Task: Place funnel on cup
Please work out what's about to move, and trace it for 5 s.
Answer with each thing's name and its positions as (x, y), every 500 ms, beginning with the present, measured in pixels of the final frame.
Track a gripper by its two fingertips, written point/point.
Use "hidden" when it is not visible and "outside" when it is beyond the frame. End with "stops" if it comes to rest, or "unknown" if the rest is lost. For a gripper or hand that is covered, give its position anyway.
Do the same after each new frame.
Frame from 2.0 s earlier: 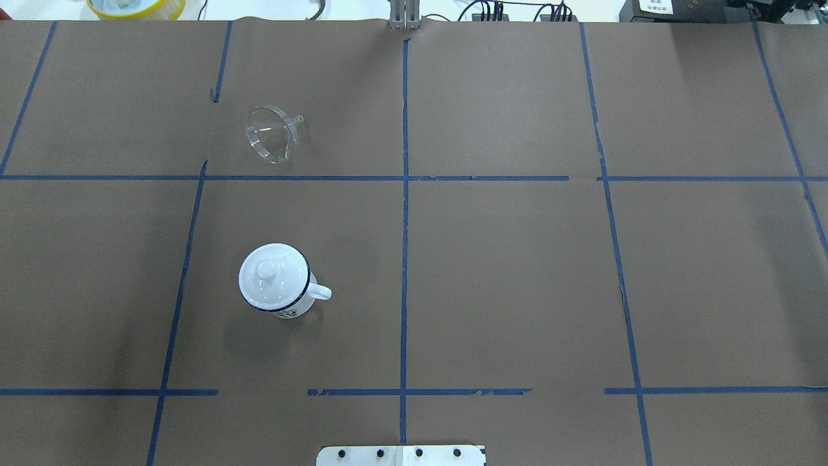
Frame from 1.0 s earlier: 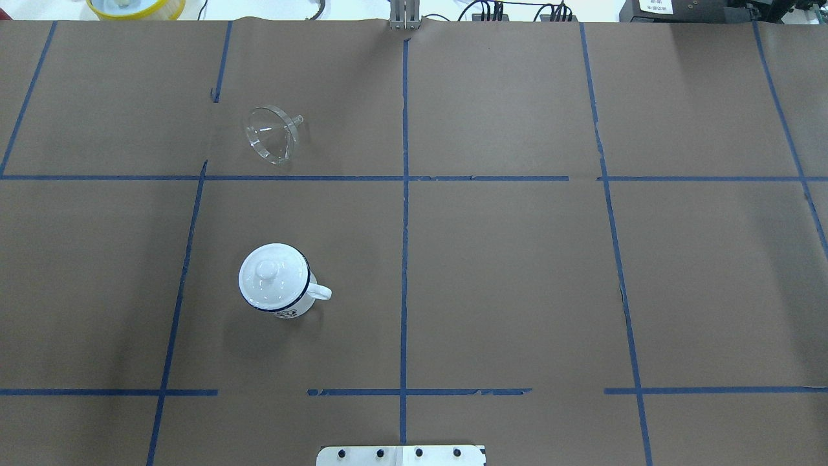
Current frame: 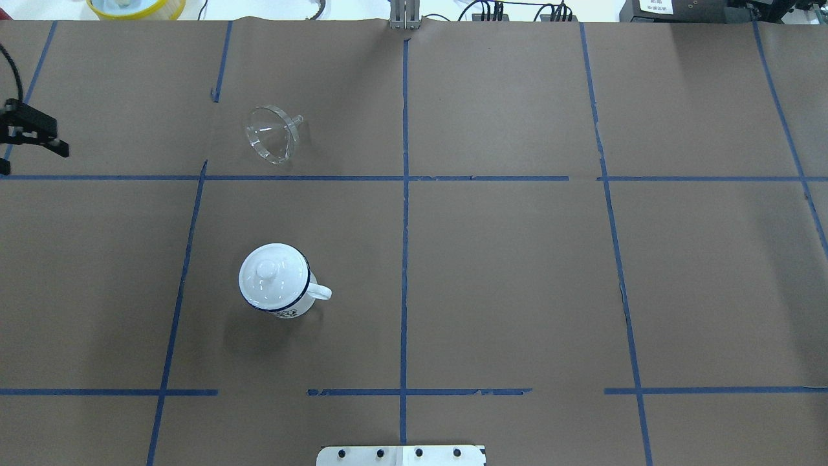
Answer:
white round lid with knob: (273, 276) (273, 276) (273, 276) (273, 276) (273, 276) (273, 276) (273, 276) (268, 268) (237, 264) (195, 279) (196, 312)
robot's left gripper: (32, 175)/(88, 158) (173, 219)/(230, 202) (225, 263)/(277, 249) (240, 265)/(288, 252) (245, 266)/(284, 255) (246, 269)/(285, 258) (249, 273)/(285, 263) (256, 270)/(277, 264) (212, 240)/(235, 232) (168, 285)/(192, 278) (186, 310)/(208, 303)

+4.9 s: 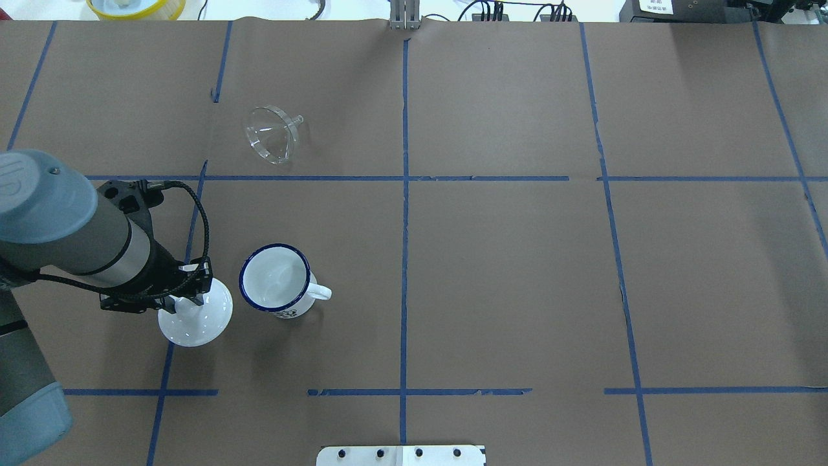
white round lid with knob: (195, 311) (201, 324) (203, 326) (208, 324) stops
robot's left gripper: (183, 309)/(205, 303) (186, 321)/(206, 315) (185, 324)/(205, 318) (185, 322)/(213, 314) (117, 301)/(174, 282) (109, 217)/(161, 189) (192, 150)/(222, 107) (219, 130)/(235, 85) (247, 134)/(261, 96) (259, 129)/(270, 101) (262, 130)/(272, 103)

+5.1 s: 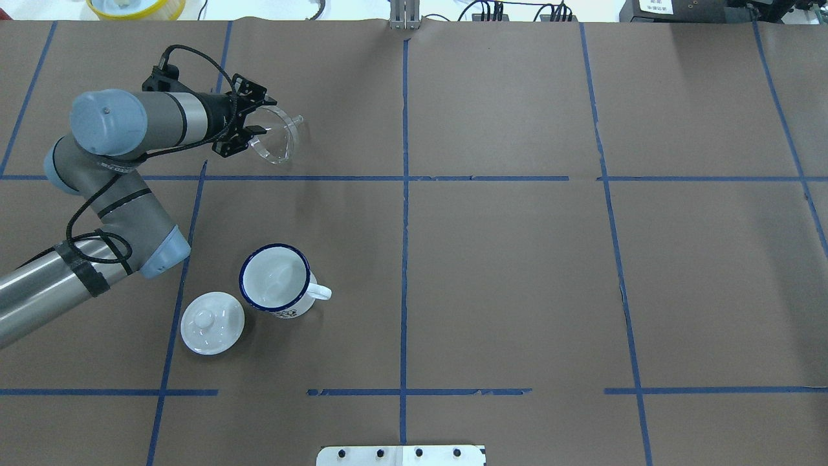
clear glass funnel: (273, 133) (273, 133) (273, 133) (272, 132) (268, 124) (258, 151) (253, 220) (263, 259) (264, 267) (266, 271) (269, 274)
robot's left gripper: (264, 129)/(274, 104) (269, 125)/(276, 107) (274, 119)/(277, 110) (278, 110)/(278, 107) (280, 85)/(281, 83) (275, 114)/(276, 111) (275, 188)/(277, 186) (284, 232)/(286, 230) (287, 244)/(289, 242) (286, 247)/(288, 245) (294, 257)/(296, 255)

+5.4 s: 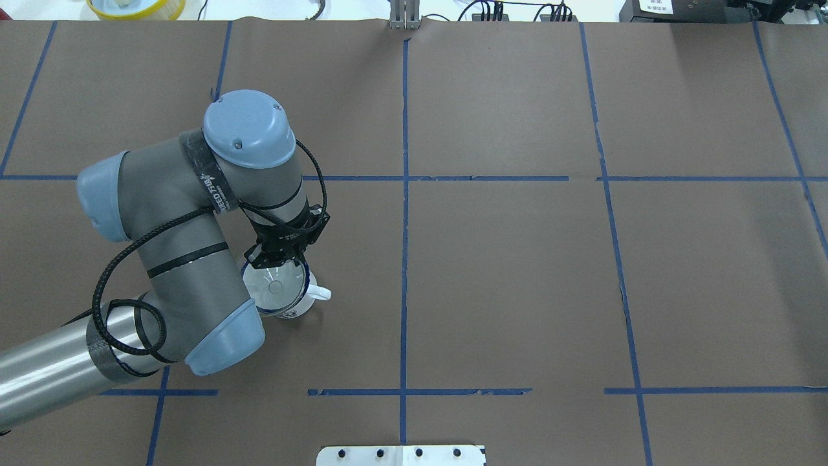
robot's left gripper: (296, 261)/(298, 260) (298, 262)/(300, 261) (297, 262)/(299, 260) (296, 261)/(298, 260) (278, 252)/(307, 236) (217, 184)/(273, 161) (54, 95)/(121, 88) outside outside outside outside

